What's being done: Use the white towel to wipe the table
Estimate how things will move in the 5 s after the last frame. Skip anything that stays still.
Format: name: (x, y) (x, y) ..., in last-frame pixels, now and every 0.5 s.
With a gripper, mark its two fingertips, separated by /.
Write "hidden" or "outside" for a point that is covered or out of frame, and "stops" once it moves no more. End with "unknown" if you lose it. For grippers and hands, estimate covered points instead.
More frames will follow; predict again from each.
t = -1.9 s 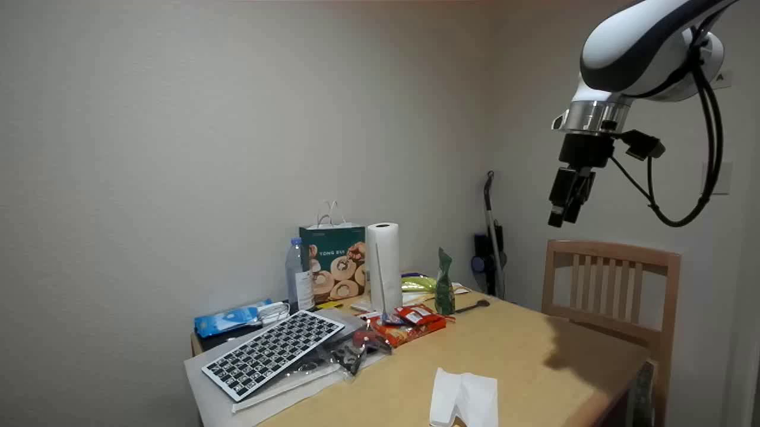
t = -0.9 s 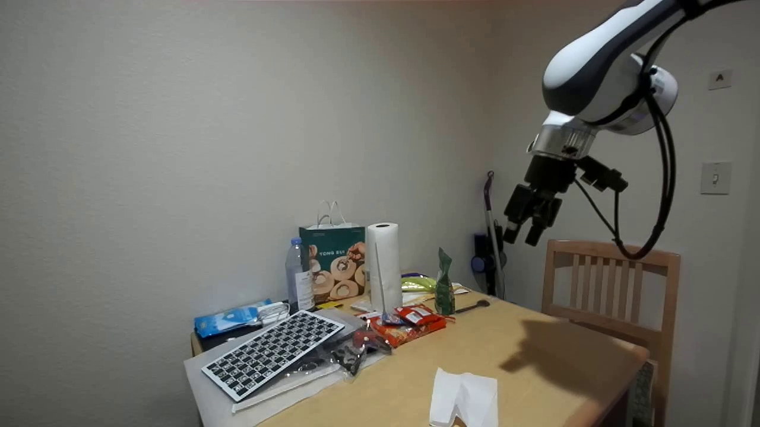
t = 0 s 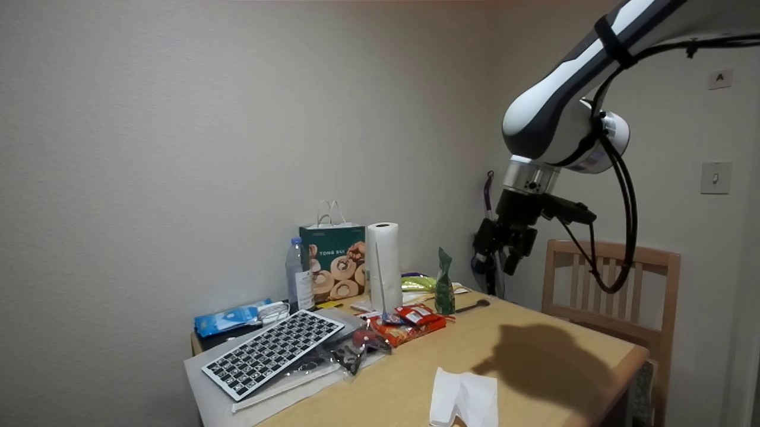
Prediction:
white paper towel: (464, 401) (464, 401) (464, 401) (464, 401) (464, 401) (464, 401) (464, 401) (462, 403) (452, 388) (436, 380) (393, 407)
gripper: (507, 275)/(480, 275) (522, 322)/(489, 324) (520, 331)/(487, 333) (486, 375)/(446, 378) (483, 376)/(443, 378) (496, 378)/(453, 376) (490, 399)/(455, 402) (469, 406)/(455, 408) (451, 384)/(451, 384) (439, 384)/(438, 384) (394, 416)/(393, 416)

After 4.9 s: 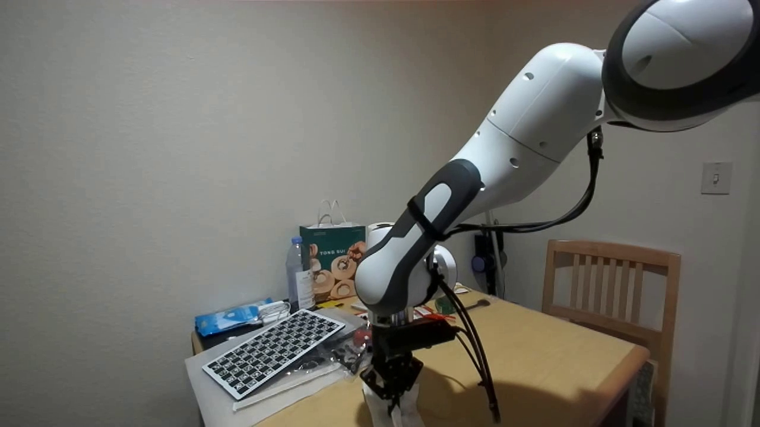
white paper towel: (394, 407) (386, 409) hidden hidden hidden (289, 425) (302, 418) (328, 408) (341, 406) (386, 380) (407, 369)
gripper: (396, 415)/(395, 415) (391, 416)/(390, 416) outside outside outside outside outside (329, 412)/(329, 412) (341, 409)/(340, 410) (396, 378)/(395, 378) (401, 377)/(400, 377)

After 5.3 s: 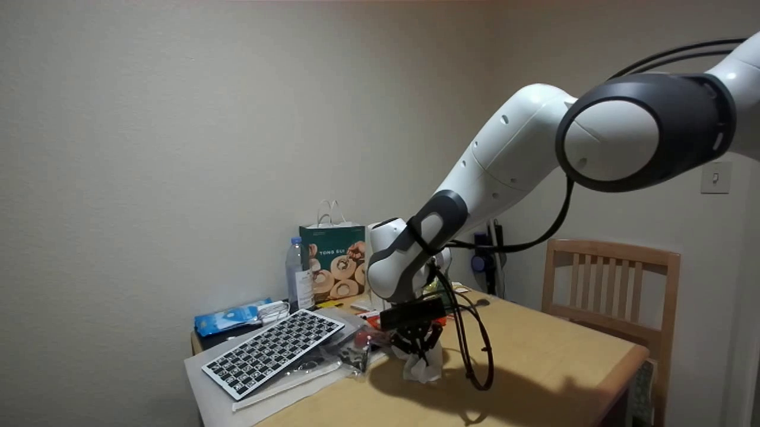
white paper towel: (419, 363) (435, 361) (441, 364) (449, 372) (450, 376) (452, 384) (451, 393) (443, 404) (433, 413) (410, 421) (392, 422)
gripper: (426, 365)/(426, 365) (435, 362)/(435, 362) (441, 366)/(440, 366) (448, 373)/(447, 373) (448, 378)/(447, 378) (453, 389)/(452, 389) (453, 390)/(452, 390) (438, 415)/(437, 415) (431, 421)/(430, 421) outside outside

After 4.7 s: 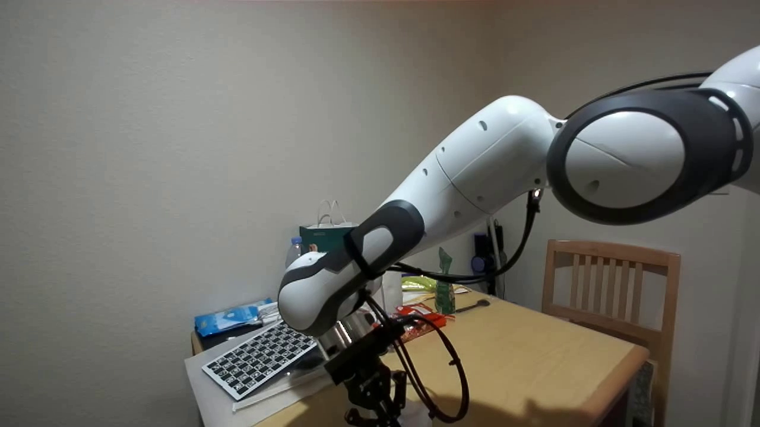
white paper towel: (407, 421) (378, 424) (355, 425) hidden hidden (300, 423) (305, 422) (311, 419) (322, 413) (352, 399) (372, 387)
gripper: outside outside outside outside outside outside outside (321, 426)/outside (323, 424)/(323, 425) (368, 397)/(367, 397) (372, 394)/(372, 394)

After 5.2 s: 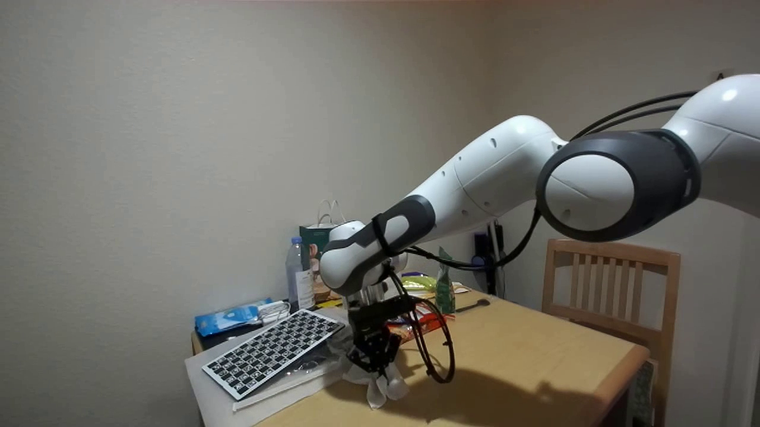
white paper towel: (378, 383) (400, 371) (414, 367) (428, 364) (447, 368) (471, 379) (497, 391) (483, 385) (464, 377) (448, 368) (439, 359)
gripper: (385, 385)/(384, 386) (409, 373)/(408, 373) (430, 364)/(429, 364) (429, 364)/(428, 364) (452, 375)/(451, 375) (459, 379)/(458, 379) (500, 403)/(499, 404) (501, 403)/(501, 404) (466, 383)/(465, 384) (454, 375)/(453, 376) (433, 354)/(433, 354)

